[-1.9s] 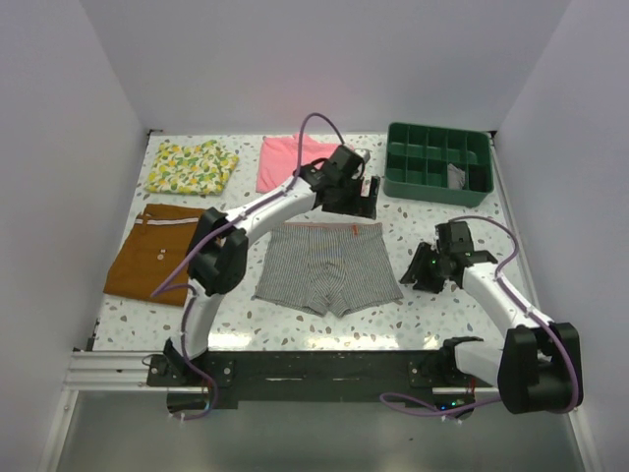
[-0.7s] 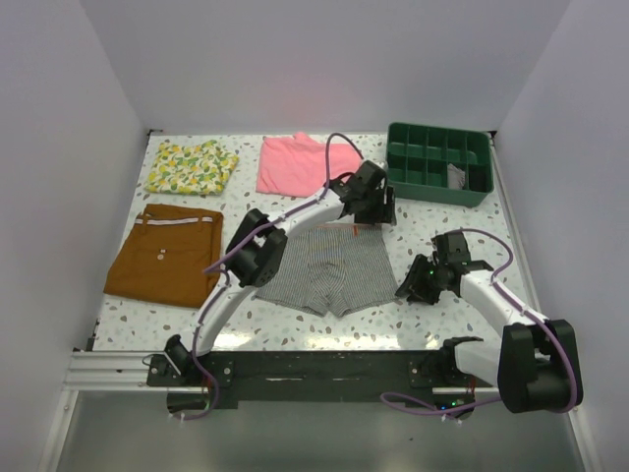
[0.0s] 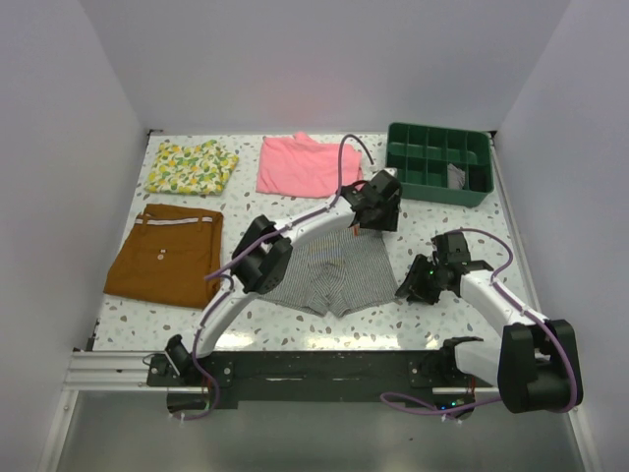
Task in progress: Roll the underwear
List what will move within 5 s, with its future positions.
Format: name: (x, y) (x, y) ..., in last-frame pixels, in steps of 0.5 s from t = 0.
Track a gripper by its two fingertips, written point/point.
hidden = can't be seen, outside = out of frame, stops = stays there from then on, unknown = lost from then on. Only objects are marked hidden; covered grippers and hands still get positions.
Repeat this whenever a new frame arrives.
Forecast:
grey striped underwear: (328, 267) (328, 267) (328, 267) (328, 267) (328, 267) (328, 267) (327, 266) (323, 264) (314, 262) (309, 260) (305, 261)
robot's left gripper: (377, 227)/(395, 228) (379, 224)/(395, 226) (375, 227)/(390, 229) (378, 227)/(385, 228) (380, 228)/(384, 228) (382, 228)/(382, 228) (381, 216)/(381, 216) (366, 208)/(366, 208) (343, 200)/(343, 200) (313, 201)/(313, 201) (292, 210)/(292, 210)
robot's right gripper: (397, 293)/(406, 298) (397, 293)/(406, 298) (397, 293)/(406, 299) (398, 294)/(406, 298) (400, 294)/(401, 294) (400, 289)/(400, 289) (396, 276)/(396, 276) (383, 269)/(383, 269) (354, 270)/(354, 270) (328, 269)/(328, 269) (300, 272)/(300, 272)

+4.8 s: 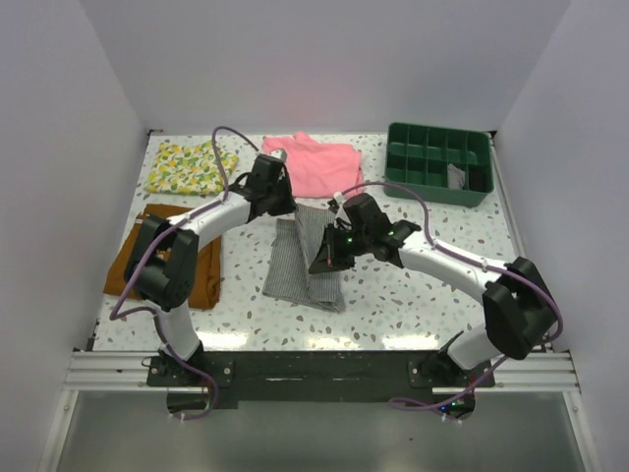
robot's left gripper: (296, 208)/(296, 208) (286, 216)/(286, 216) (282, 221)/(282, 221) (269, 224)/(286, 220) (246, 214)/(275, 204) (235, 225)/(264, 213) (231, 226)/(260, 214) (231, 228)/(260, 215) (248, 228)/(263, 222) (267, 221)/(281, 215) (274, 222)/(284, 218)
robot's right gripper: (310, 271)/(310, 271) (293, 274)/(293, 274) (289, 280)/(289, 280) (285, 279)/(285, 279) (278, 279)/(278, 279) (273, 291)/(273, 291) (269, 290)/(269, 290) (263, 287)/(276, 286) (318, 252)/(331, 252) (330, 268)/(341, 269) (328, 271)/(339, 272)

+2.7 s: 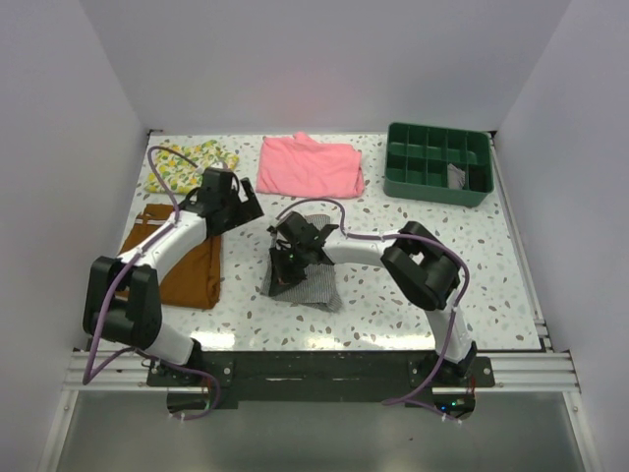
robot's left gripper: (232, 225)/(261, 213) (231, 227)/(260, 214) (237, 228)/(262, 217) (257, 233)/(272, 227) (272, 220)/(284, 215) (279, 220)/(284, 218) (283, 210)/(284, 210) (277, 210)/(279, 210) (266, 211)/(284, 207) (265, 215)/(279, 212) (265, 239)/(276, 237)
robot's right gripper: (271, 293)/(271, 293) (265, 288)/(266, 287) (280, 262)/(295, 259) (334, 266)/(346, 267) (329, 272)/(340, 273) (329, 273)/(340, 274) (330, 276)/(340, 276) (320, 278)/(328, 278) (326, 282)/(338, 284) stops

